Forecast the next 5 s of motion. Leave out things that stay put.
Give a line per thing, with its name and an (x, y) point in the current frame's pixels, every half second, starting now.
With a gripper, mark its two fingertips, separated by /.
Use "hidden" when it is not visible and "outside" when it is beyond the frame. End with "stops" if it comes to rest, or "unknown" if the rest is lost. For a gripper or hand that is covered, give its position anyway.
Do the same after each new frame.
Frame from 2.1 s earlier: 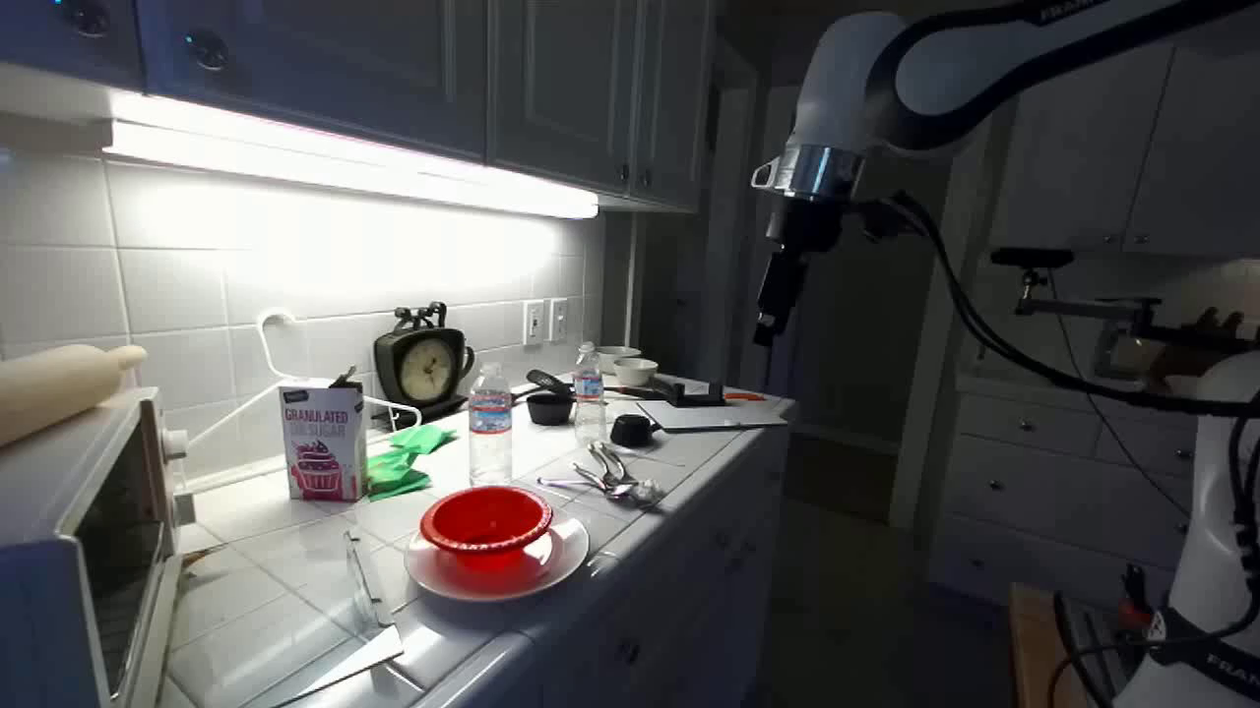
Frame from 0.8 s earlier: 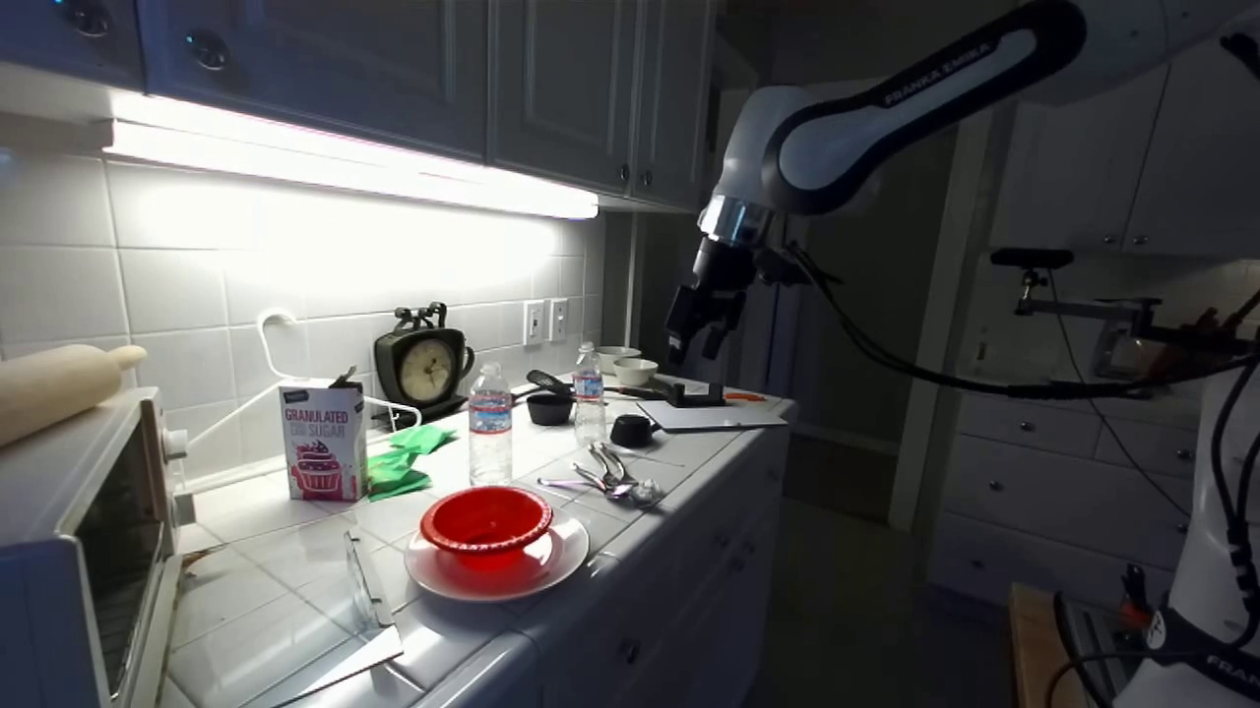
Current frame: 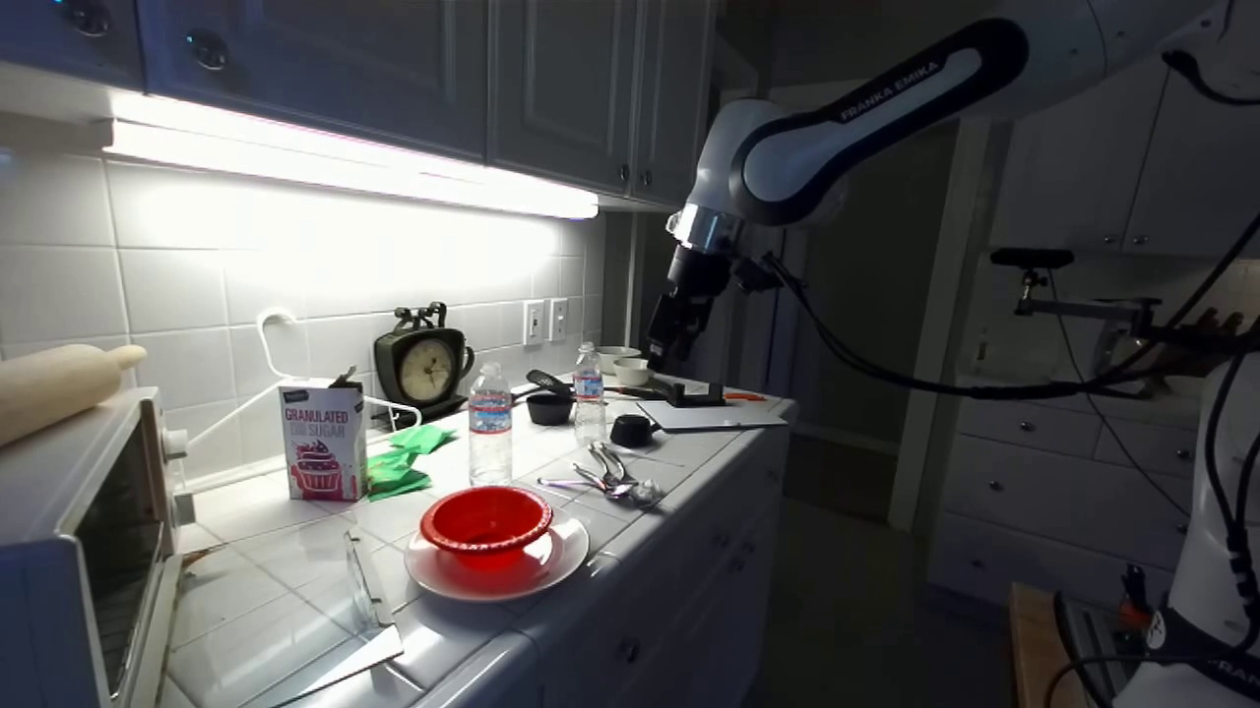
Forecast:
gripper: (679, 358)/(655, 369) (635, 345)/(621, 363) (622, 346)/(607, 365) (590, 357)/(582, 382) (554, 354)/(544, 380) (525, 366)/(515, 388) (516, 376)/(507, 396) (507, 388)/(502, 399) (509, 383)/(502, 401) (499, 384)/(494, 408) (483, 400)/(480, 415)

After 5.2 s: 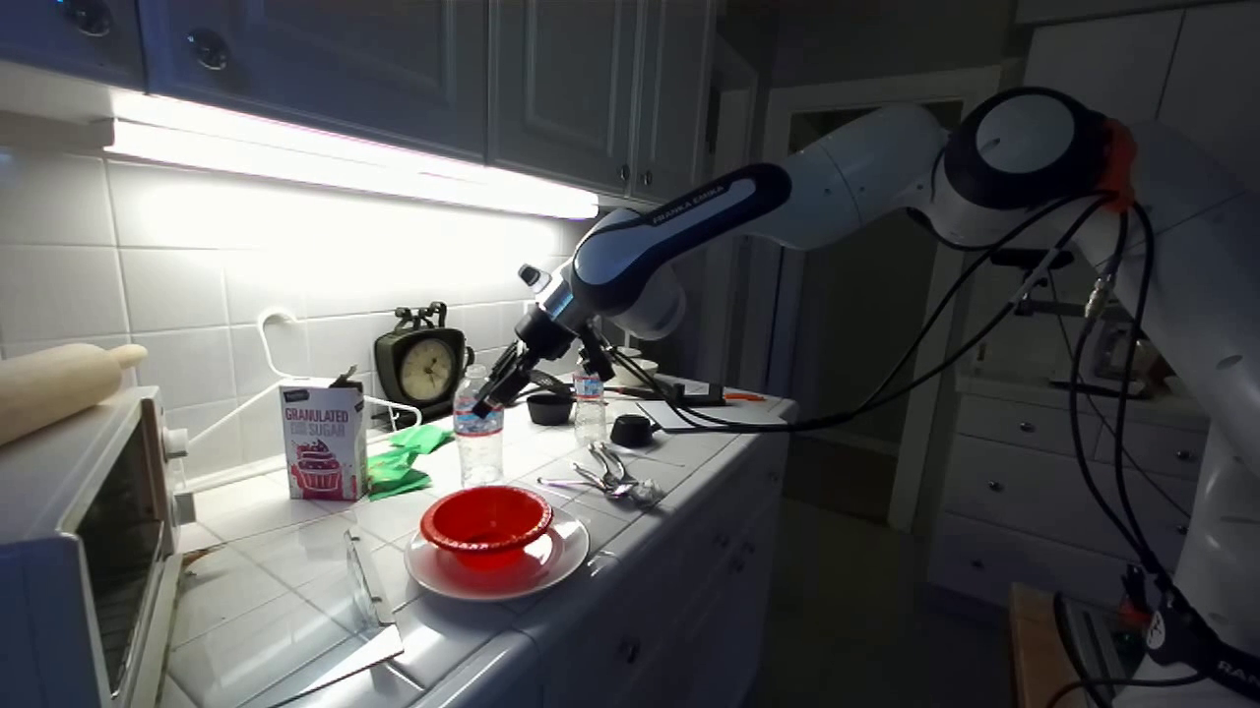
clear plastic water bottle: (478, 427) (480, 415) (489, 401) (510, 403) (528, 415) (529, 410) (519, 401) (508, 386) (509, 385) (513, 384) (519, 382)
gripper: (480, 402)/(479, 414) (479, 404)/(479, 407) (487, 385)/(488, 388) (506, 381)/(511, 384) (523, 397)/(528, 401) (525, 397)/(531, 401) (515, 398)/(521, 401) (503, 383)/(510, 384) (502, 384)/(509, 385) (506, 383)/(513, 385) (511, 378)/(518, 380)

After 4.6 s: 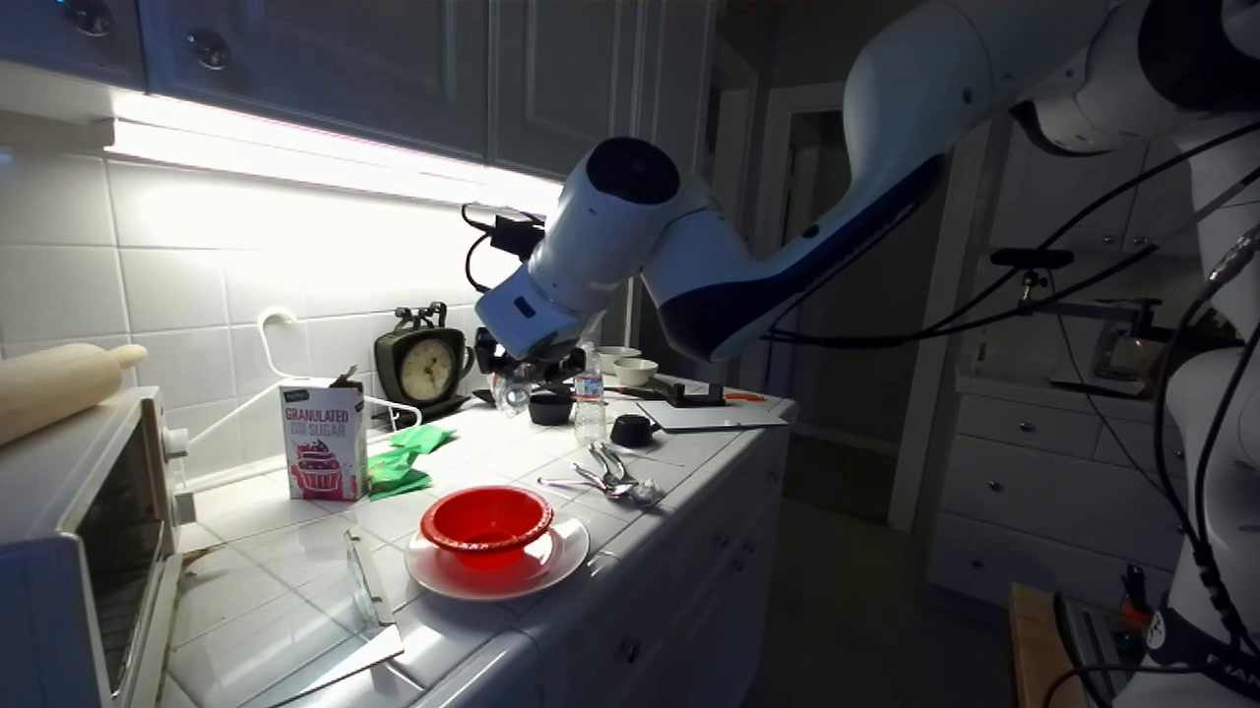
clear plastic water bottle: (514, 384) (520, 381) (516, 376) (508, 368) (508, 364) (510, 358) (508, 353) (505, 348) (504, 345) (502, 342) (497, 335)
gripper: (506, 382)/(513, 384) (512, 378)/(519, 380) (511, 379)/(517, 381) (502, 377)/(509, 379) (501, 374)/(508, 375) (502, 368)/(509, 369) (501, 359)/(508, 361) (501, 347)/(508, 349) (502, 343)/(509, 345) (501, 336)/(507, 338) (495, 330)/(502, 332)

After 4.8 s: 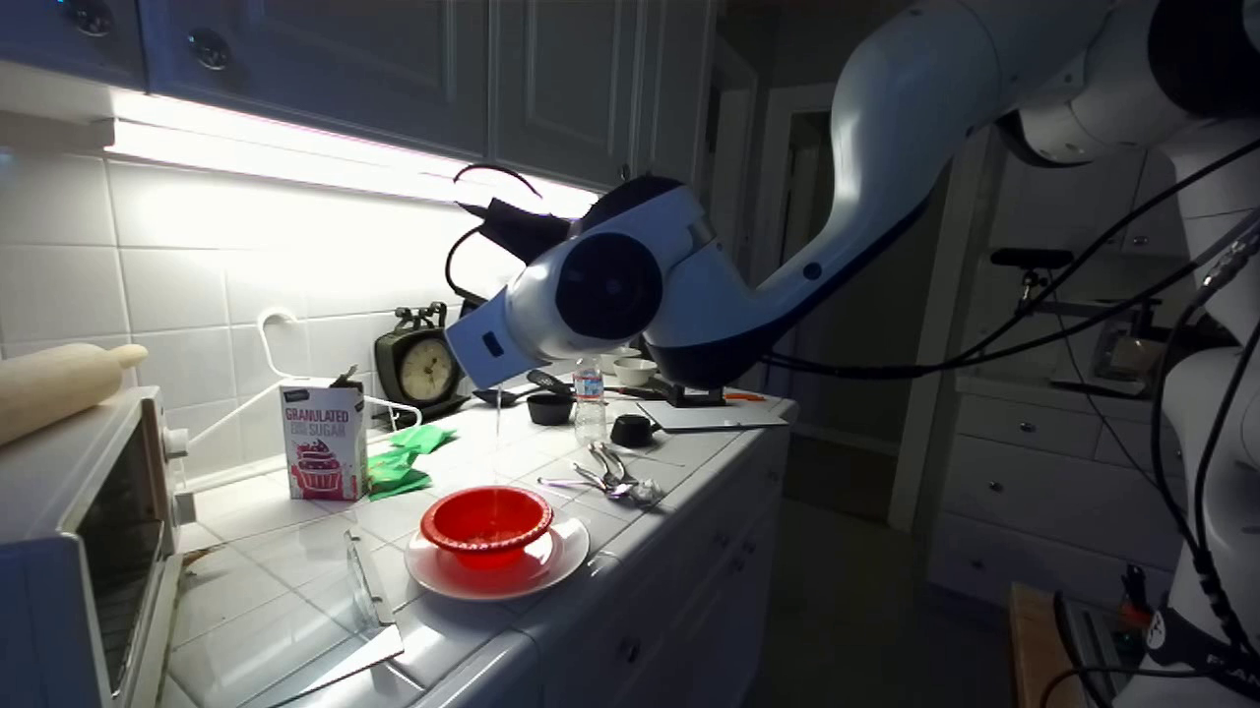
clear plastic water bottle: (500, 338) (493, 330) (487, 322) (483, 313) (483, 303) (484, 293) (484, 289) (484, 289) (484, 289) (486, 300) (497, 315)
gripper: (496, 330)/(503, 332) (491, 325)/(497, 327) (474, 310)/(482, 313) (466, 295)/(473, 297) (467, 282)/(474, 285) (468, 270)/(475, 273) (468, 264)/(475, 267) (468, 264)/(475, 267) (469, 267)/(476, 270) (469, 279)/(476, 281) (466, 292)/(474, 294)

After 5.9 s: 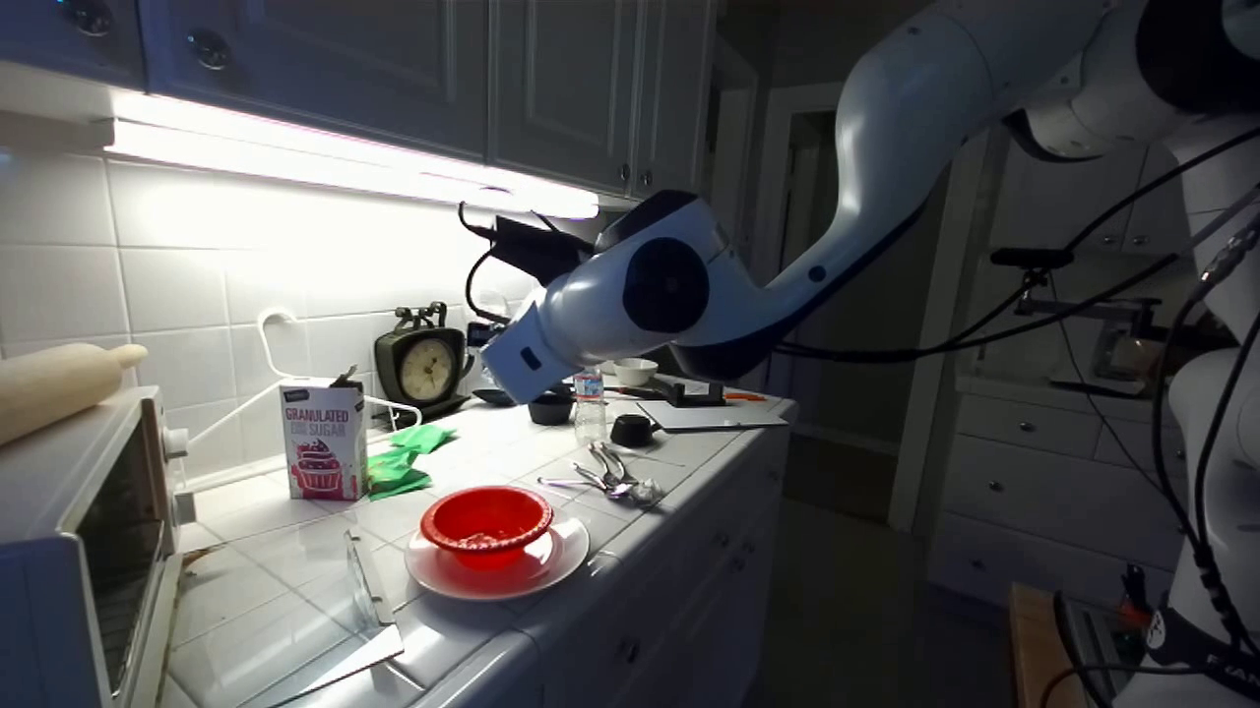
clear plastic water bottle: (518, 342) (532, 356) (545, 388) (557, 425) (561, 443) (559, 463) (534, 478) stops
gripper: (490, 351)/(497, 352) (525, 370)/(531, 371) (552, 410)/(559, 410) (564, 433)/(569, 432) (572, 450)/(577, 448) (560, 456)/(589, 445) (542, 444)/(594, 428) (523, 460)/(584, 455) (515, 481)/(566, 480) (509, 493)/(561, 491) (518, 503)/(545, 501)

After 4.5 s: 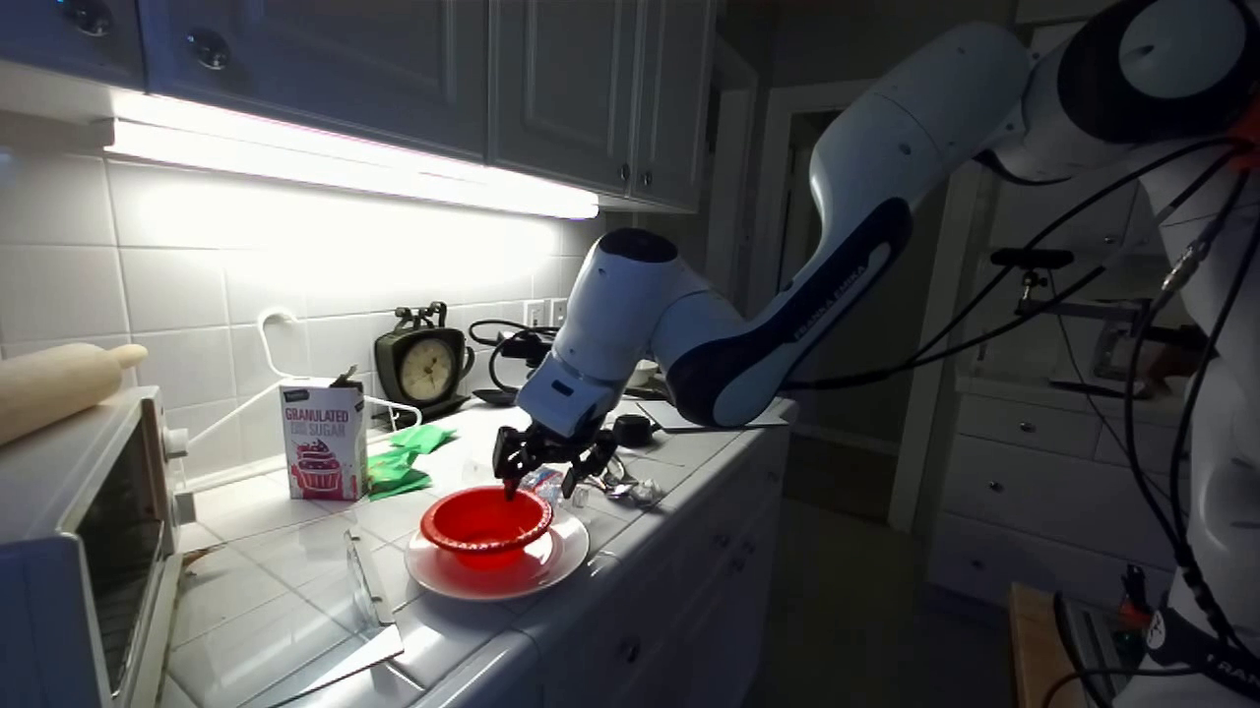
red bowl: (486, 527) (486, 527) (476, 529) (473, 529) (466, 528) stops
gripper: (510, 492)/(561, 491) (517, 502)/(546, 501) (526, 503)/(534, 503) (524, 500)/(526, 500) (516, 496)/(518, 496) (506, 491)/(508, 492) (503, 496)/(519, 497) (489, 504)/(540, 507) (490, 516)/(540, 517) (509, 523)/(522, 523) (510, 519)/(514, 519)

